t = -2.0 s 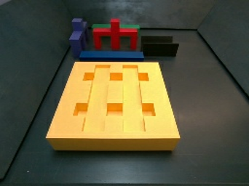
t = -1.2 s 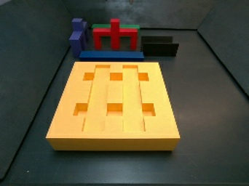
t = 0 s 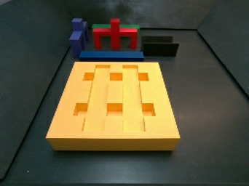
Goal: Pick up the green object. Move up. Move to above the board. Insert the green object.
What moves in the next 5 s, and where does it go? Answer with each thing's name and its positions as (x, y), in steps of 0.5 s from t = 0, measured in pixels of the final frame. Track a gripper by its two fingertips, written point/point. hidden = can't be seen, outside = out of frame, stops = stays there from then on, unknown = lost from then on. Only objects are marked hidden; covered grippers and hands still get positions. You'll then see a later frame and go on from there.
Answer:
green rectangular bar: (116, 30) (116, 30) (116, 30) (116, 30) (116, 30) (116, 30) (116, 30) (116, 29) (117, 30) (117, 27) (117, 23)
robot gripper: (122, 2)/(119, 0) (120, 5)/(117, 0) (118, 18)/(115, 9) (119, 24)/(117, 16) (118, 28)/(117, 19) (117, 32)/(116, 23) (117, 32)/(116, 26) (117, 31)/(116, 26) (118, 32)/(117, 26) (118, 29)/(118, 24) (118, 24)/(118, 19)

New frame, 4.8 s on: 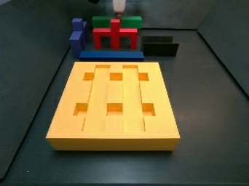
green rectangular bar: (117, 23) hidden hidden hidden hidden hidden hidden hidden (105, 12) (105, 38) (102, 59)
robot gripper: (118, 24)/(118, 19) outside outside outside outside outside outside outside outside (119, 36)/(93, 35) (114, 58)/(91, 57)

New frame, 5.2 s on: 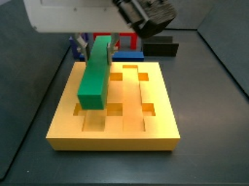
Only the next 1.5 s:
green rectangular bar: (98, 66) (95, 82) (96, 87) (97, 90)
robot gripper: (109, 65)/(88, 64) (106, 80)/(85, 79) (107, 84)/(86, 83) (108, 86)/(87, 86)

